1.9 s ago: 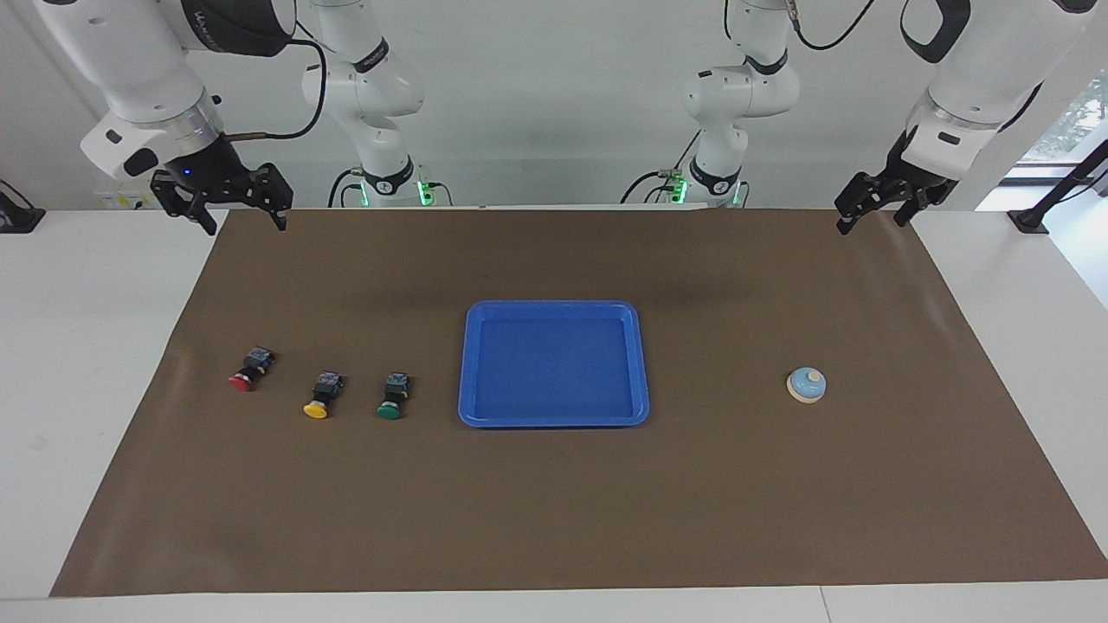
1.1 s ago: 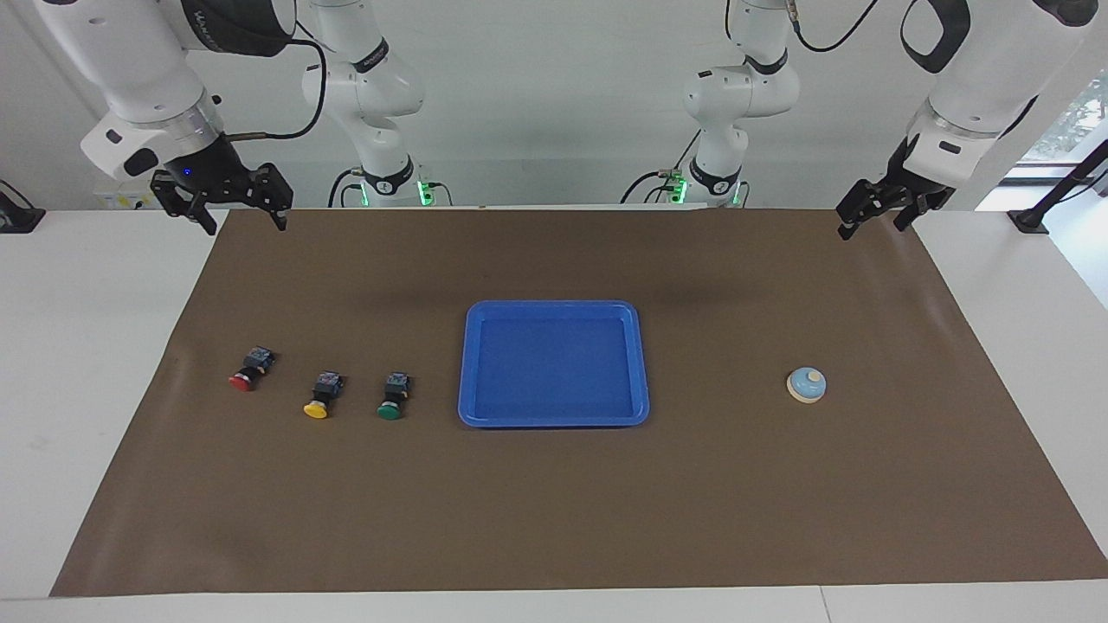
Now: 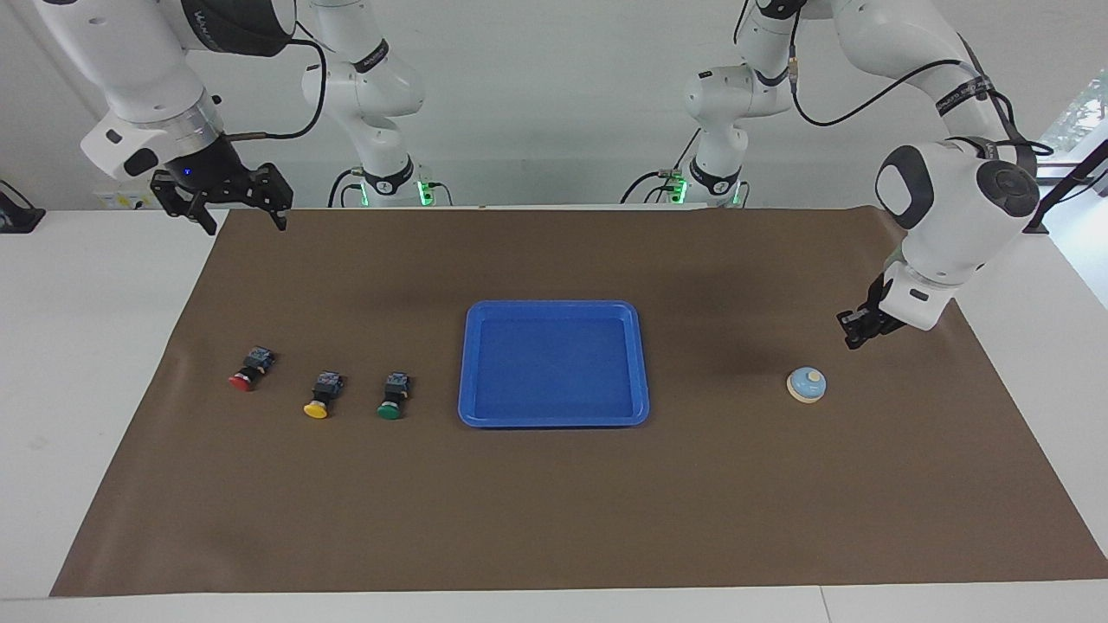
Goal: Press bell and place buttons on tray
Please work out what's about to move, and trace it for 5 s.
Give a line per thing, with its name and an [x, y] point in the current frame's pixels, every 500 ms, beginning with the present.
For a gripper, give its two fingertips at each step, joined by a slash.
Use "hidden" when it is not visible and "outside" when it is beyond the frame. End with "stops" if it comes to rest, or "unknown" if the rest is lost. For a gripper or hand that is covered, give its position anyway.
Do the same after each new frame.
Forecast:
robot's left gripper: [854, 348]/[854, 348] [837, 365]/[837, 365] [835, 370]/[835, 370] [823, 375]/[823, 375] [819, 381]/[820, 381] [860, 325]/[873, 323] [860, 242]/[913, 234] stops
robot's right gripper: [213, 228]/[278, 224] [213, 228]/[278, 224] [213, 228]/[278, 224] [213, 228]/[278, 224] [213, 228]/[278, 224] [213, 228]/[278, 224] [213, 228]/[278, 224] [213, 228]/[278, 224] [213, 228]/[278, 224] [213, 228]/[278, 224] [261, 261]/[322, 260]

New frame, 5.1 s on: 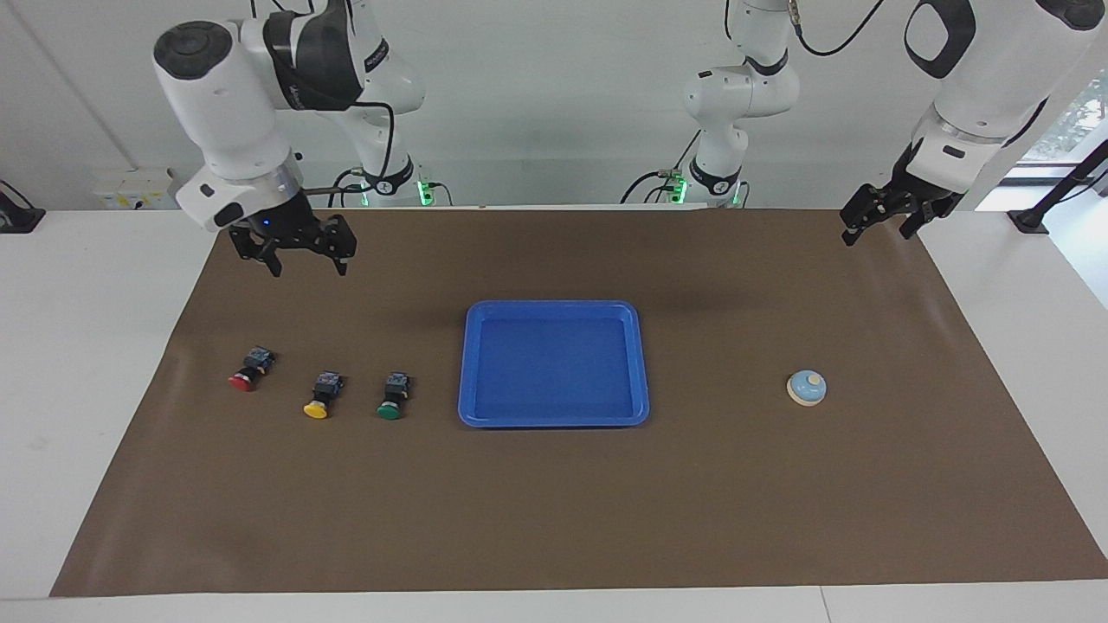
green push button: [395, 396] [395, 396] [395, 396] [395, 396] [395, 396] [393, 396] [449, 370] [493, 359] stops
robot's right gripper: [279, 272]/[340, 271] [339, 346]/[393, 345] [362, 379]/[412, 379] [370, 394]/[418, 394] [386, 397]/[413, 397] [387, 397]/[408, 397] [436, 373]/[459, 373] [489, 365]/[510, 364] [492, 365]/[512, 364] [482, 363]/[519, 362] [414, 343]/[465, 348]

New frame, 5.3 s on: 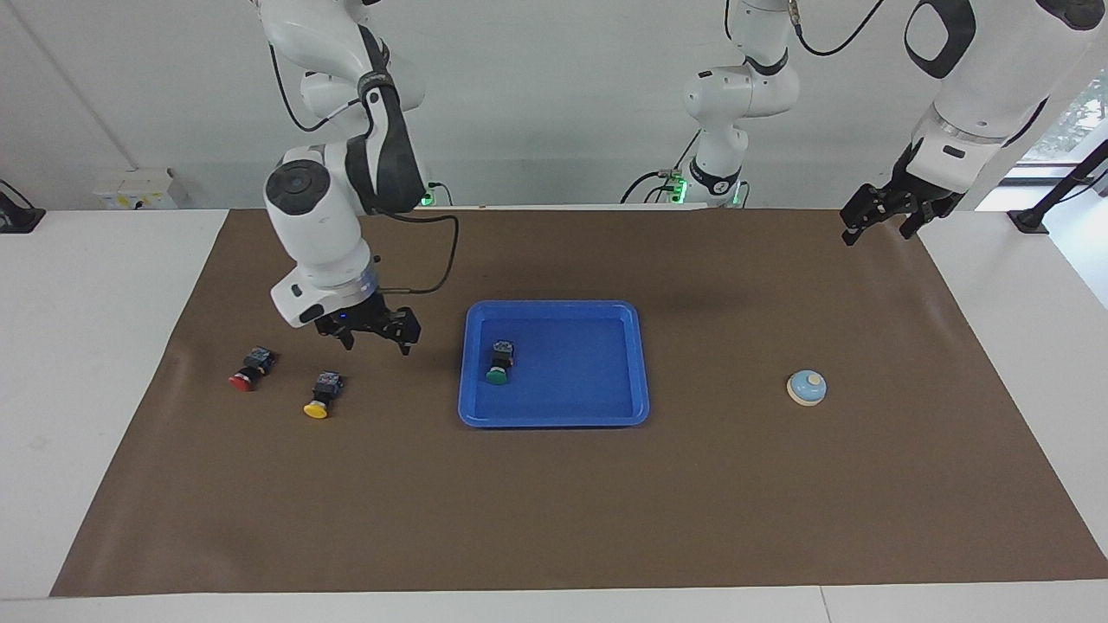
yellow push button: [324, 395] [324, 395] [324, 395] [327, 396] [333, 389] [386, 379] [467, 368] [549, 357] stops
robot's right gripper: [352, 345]/[404, 350] [292, 362]/[341, 369] [302, 396]/[348, 404] [317, 403]/[337, 406] [325, 396]/[342, 399] [379, 386]/[397, 389] [491, 364]/[509, 367] [540, 368]/[557, 370] [539, 372]/[555, 374] [521, 361]/[567, 369] [440, 339]/[490, 353]

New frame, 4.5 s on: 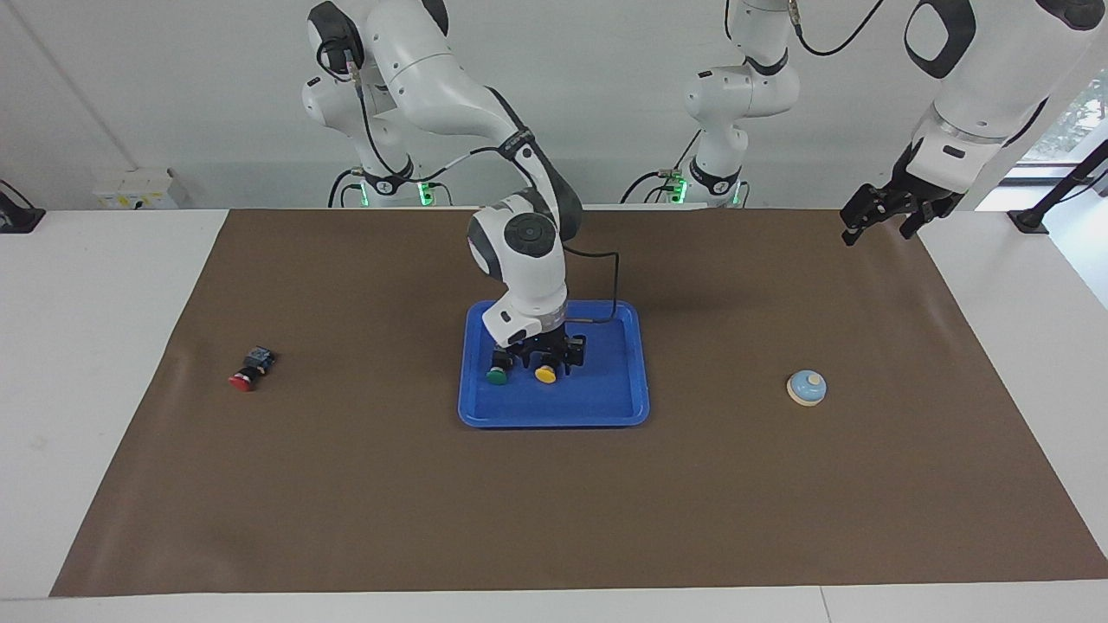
red push button: [253, 369] [253, 369] [253, 369] [253, 369] [253, 369] [253, 369] [255, 370] [297, 370] [370, 369] [473, 358] [576, 347]
robot's right gripper: [520, 360]/[566, 369] [438, 339]/[487, 353] [310, 342]/[362, 353] [239, 354]/[289, 361] [225, 358]/[272, 365] [240, 360]/[280, 369] [252, 366]/[271, 370] [268, 365]/[288, 369] [369, 360]/[390, 365] [491, 337]/[512, 340] [570, 340]/[591, 342]

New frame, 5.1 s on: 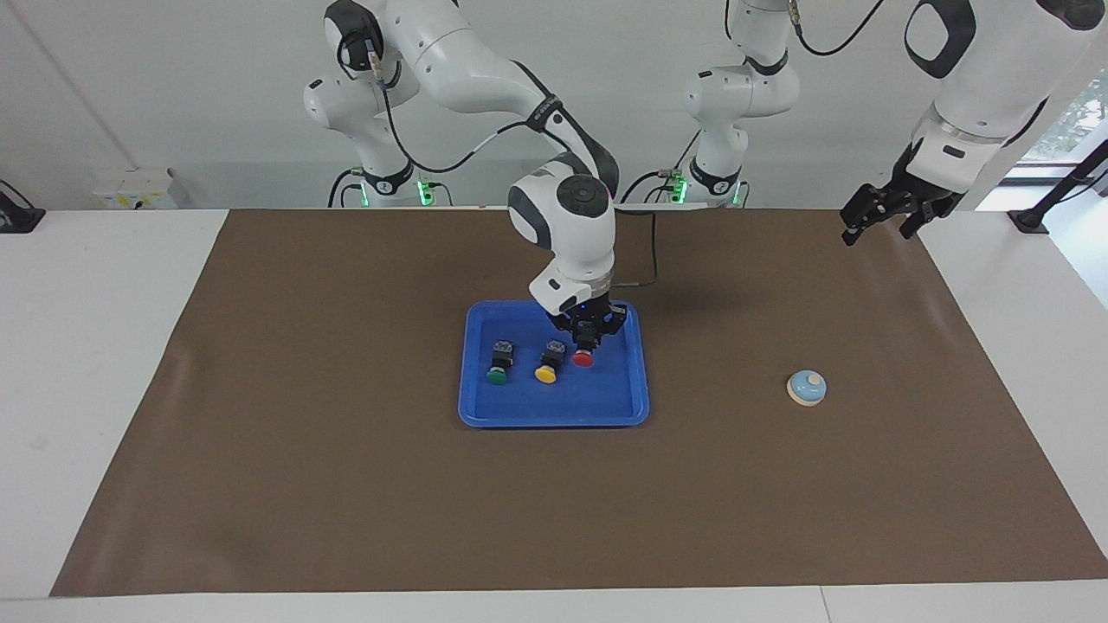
robot's left gripper: [853, 238]/[907, 231] [853, 238]/[907, 231] [853, 238]/[907, 231] [853, 238]/[907, 231] [853, 238]/[907, 231] [853, 238]/[907, 231] [853, 239]/[906, 231] [853, 259]/[888, 255] [852, 347]/[852, 347] [836, 377]/[836, 377] [830, 381]/[831, 380]
robot's right gripper: [576, 341]/[597, 343] [581, 341]/[601, 343] [575, 333]/[612, 334] [554, 321]/[602, 327] [421, 315]/[475, 324] [303, 303]/[362, 304] [241, 244]/[304, 238] [222, 216]/[288, 212] stops

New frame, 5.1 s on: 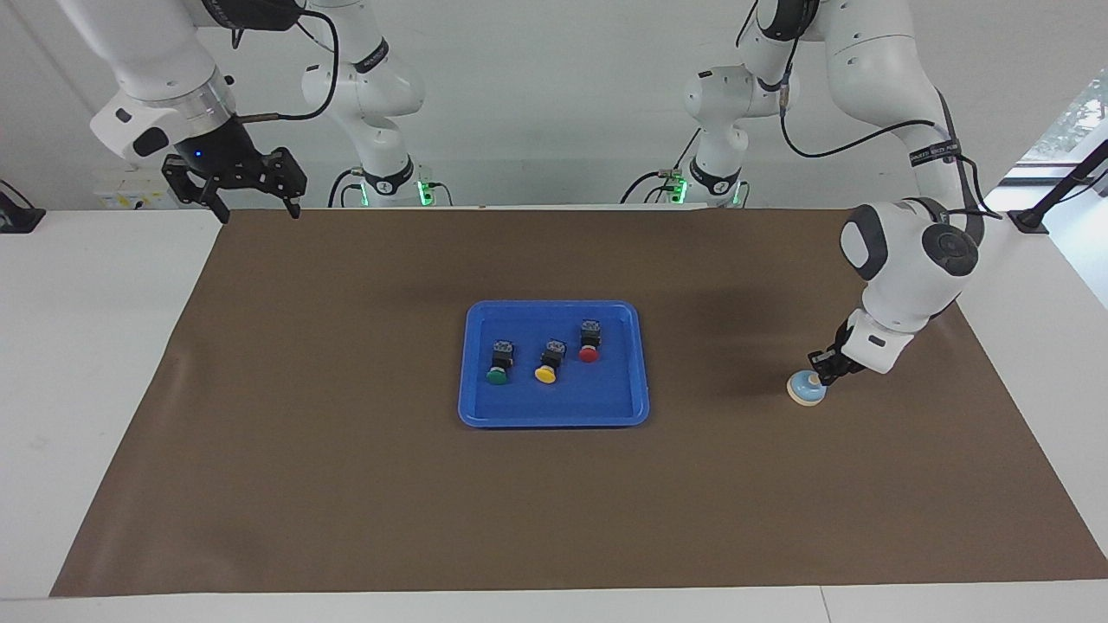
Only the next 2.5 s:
robot's left gripper: [828, 382]/[829, 382] [830, 382]/[830, 382] [870, 311]/[882, 309] [861, 233]/[912, 224] [855, 230]/[907, 222] [844, 226]/[894, 220]

